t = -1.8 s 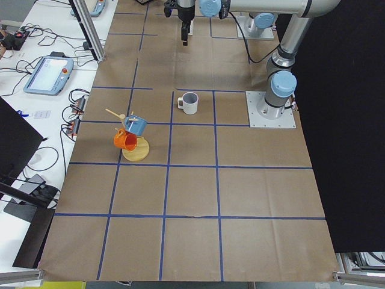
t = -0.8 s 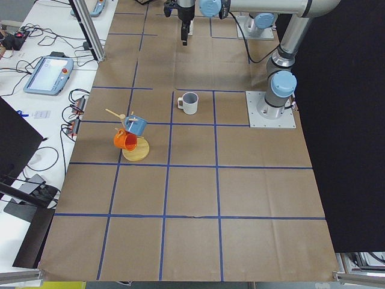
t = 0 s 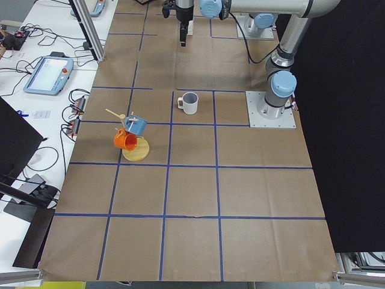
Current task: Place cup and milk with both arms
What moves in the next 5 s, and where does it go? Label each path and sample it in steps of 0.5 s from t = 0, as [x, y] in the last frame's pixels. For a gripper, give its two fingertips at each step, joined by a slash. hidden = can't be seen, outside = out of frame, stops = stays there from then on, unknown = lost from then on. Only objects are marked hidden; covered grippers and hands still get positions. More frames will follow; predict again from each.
white mug: [189, 103] [189, 103] [189, 103] [189, 103] [189, 103] [189, 103] [189, 103] [189, 103] [186, 100] [179, 93] [173, 87]
robot's left gripper: [184, 46]/[185, 35] [185, 46]/[186, 34] [188, 63]/[189, 51] [190, 90]/[192, 77] [195, 103]/[196, 90] [194, 109]/[194, 97] [191, 111]/[191, 98] [191, 111]/[191, 102] [191, 110]/[191, 104] [191, 107]/[191, 106] [178, 94]/[178, 94]

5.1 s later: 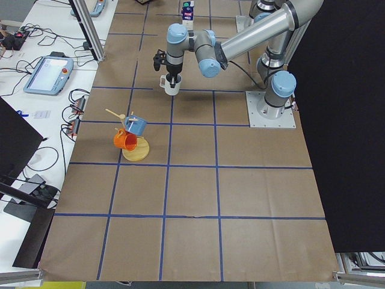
white mug: [171, 85] [163, 75] [155, 65] [148, 57] stops
robot's left gripper: [173, 88]/[173, 87] [161, 71]/[161, 70] [151, 62]/[151, 61] [148, 60]/[148, 59] [149, 61]/[149, 61] [149, 64]/[150, 59] [148, 62]/[150, 51] [152, 53]/[154, 42] [167, 47]/[169, 35] [180, 45]/[182, 33] [182, 48]/[184, 36]
robot's right gripper: outside outside outside outside outside outside outside outside outside [189, 6]/outside [190, 12]/[191, 4]

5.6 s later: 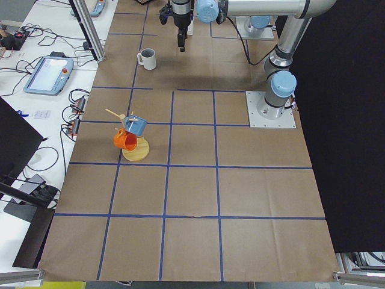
blue and white milk carton: [188, 19] hidden hidden hidden [165, 4] [158, 15] [149, 32] [150, 37] [152, 42] stops
robot's left gripper: [183, 51]/[185, 39] [184, 51]/[186, 39] [185, 56]/[186, 44] [186, 59]/[187, 47] stops
robot's right gripper: [191, 13]/[191, 5] [191, 12]/[191, 7] [189, 11]/[190, 7] [184, 2]/outside outside [156, 9]/[155, 5] [152, 24]/[152, 20] [153, 33]/[154, 28] [152, 37]/[153, 32] [148, 34]/[150, 25] [149, 25]/[151, 16]

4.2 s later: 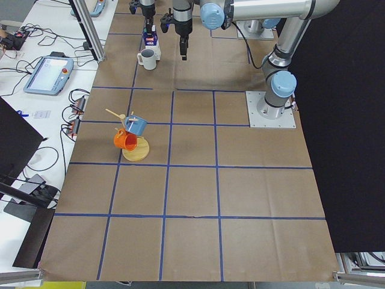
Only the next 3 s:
robot's right gripper: [151, 37]/[152, 30] [147, 31]/[149, 22] [151, 21]/[153, 12] [162, 7]/outside outside outside outside

